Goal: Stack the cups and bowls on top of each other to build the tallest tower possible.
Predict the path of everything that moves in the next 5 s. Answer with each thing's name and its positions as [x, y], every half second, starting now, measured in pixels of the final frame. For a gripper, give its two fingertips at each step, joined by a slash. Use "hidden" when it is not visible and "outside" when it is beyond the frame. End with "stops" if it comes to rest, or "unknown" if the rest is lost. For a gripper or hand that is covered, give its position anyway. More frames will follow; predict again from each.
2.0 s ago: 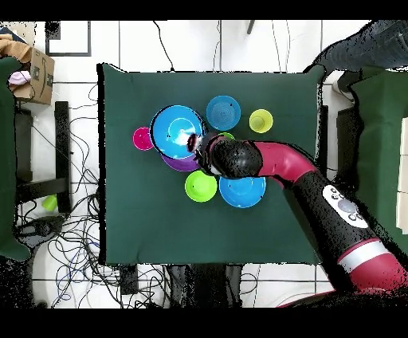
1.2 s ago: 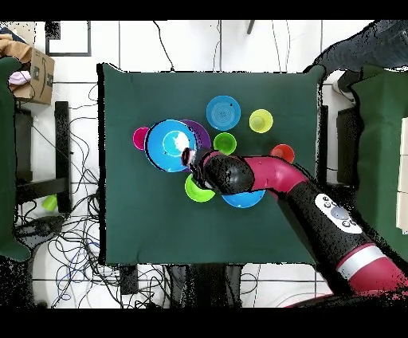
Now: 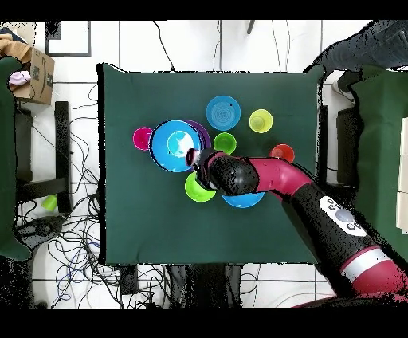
large blue bowl: [176, 146] [174, 147] [177, 147] [179, 151] [175, 149] [175, 147] [175, 147] [177, 147] [179, 152] [191, 168] [206, 164]
gripper: [193, 151]/[193, 151] [192, 152]/[192, 152] [193, 153]/[193, 153] [197, 153]/[197, 153] [194, 151]/[194, 151] [194, 149]/[194, 149] [194, 148]/[194, 148] [192, 149]/[196, 149] [193, 150]/[205, 151] [200, 154]/[212, 156] [207, 157]/[219, 160]

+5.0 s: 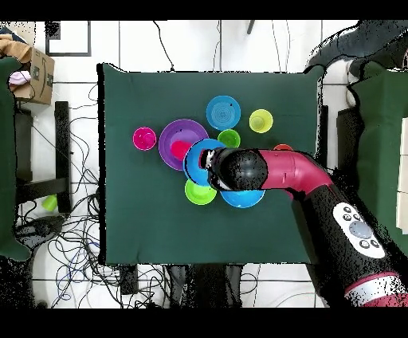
large blue bowl: [208, 163] [210, 163] [208, 162] [204, 162] [205, 162] [193, 177] [191, 180] [191, 180] [201, 182] stops
ribbed crimson cup: [184, 152] [186, 148] [185, 148] [183, 147] [183, 147] [180, 151] [181, 148] [183, 146] [188, 148] [189, 143] [189, 143]
gripper: [207, 156]/[220, 159] [204, 159]/[216, 161] [184, 162]/[197, 163] [169, 167]/[182, 167] [173, 167]/[185, 167] [174, 166]/[186, 167] [174, 169]/[185, 170] [175, 167]/[186, 168] [176, 164]/[188, 166] [166, 163]/[179, 166] [158, 154]/[171, 157]

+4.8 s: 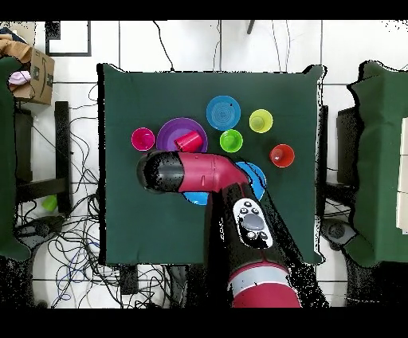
gripper: [160, 160]/[173, 163] [158, 151]/[171, 154] [169, 150]/[182, 153] [174, 146]/[186, 150] [169, 137]/[182, 141] [180, 138]/[192, 140] [193, 139]/[204, 141] [192, 134]/[204, 137] [192, 134]/[204, 137] [192, 140]/[204, 141] [175, 146]/[186, 142]

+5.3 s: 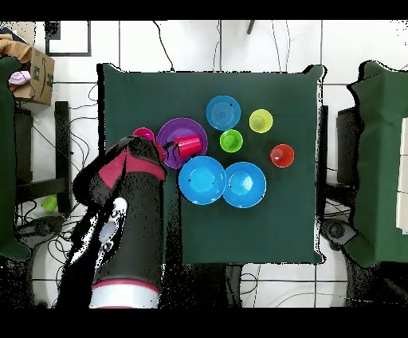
gripper: [163, 149]/[173, 143] [172, 151]/[179, 144] [170, 147]/[171, 140] [169, 151]/[172, 145] [174, 158]/[177, 152] [172, 154]/[177, 150] [170, 148]/[177, 145] [168, 147]/[175, 144] [178, 144]/[185, 141] [187, 141]/[195, 139] [185, 138]/[192, 135]

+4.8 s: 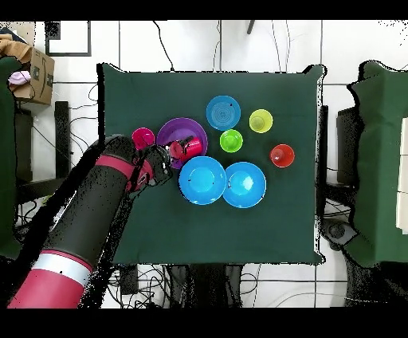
gripper: [186, 139]/[194, 137] [183, 138]/[191, 136] [178, 139]/[186, 137] [172, 141]/[179, 138] [173, 147]/[179, 143] [176, 151]/[182, 148] [180, 151]/[185, 148] [182, 149]/[188, 146] [186, 145]/[192, 143] [188, 142]/[191, 141] [189, 142]/[189, 142]

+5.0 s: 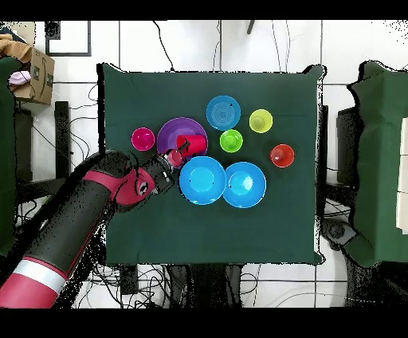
large blue bowl: [202, 180] [202, 180] [202, 180] [202, 178] [202, 176] [202, 174] [203, 175] [204, 172] [202, 162] stops
large purple bowl: [182, 143] [183, 142] [186, 140] [186, 137] [184, 135] [182, 135] [181, 135] [176, 133] [163, 128] [159, 124] [159, 122]
ribbed crimson cup: [191, 145] [192, 144] [194, 142] [189, 140] [180, 142] [167, 150] [163, 151] [165, 144] [166, 133] [166, 126] [164, 126]
small pink cup: [143, 139] [143, 139] [143, 139] [143, 139] [143, 139] [143, 139] [143, 139] [140, 141] [133, 150] stops
gripper: [189, 142]/[189, 142] [192, 142]/[192, 142] [200, 140]/[200, 140] [207, 137]/[207, 137] [193, 139]/[193, 139] [175, 154]/[175, 154] [174, 160]/[174, 160] [174, 156]/[174, 156] [176, 144]/[176, 144] [179, 135]/[179, 135] [169, 143]/[169, 143]

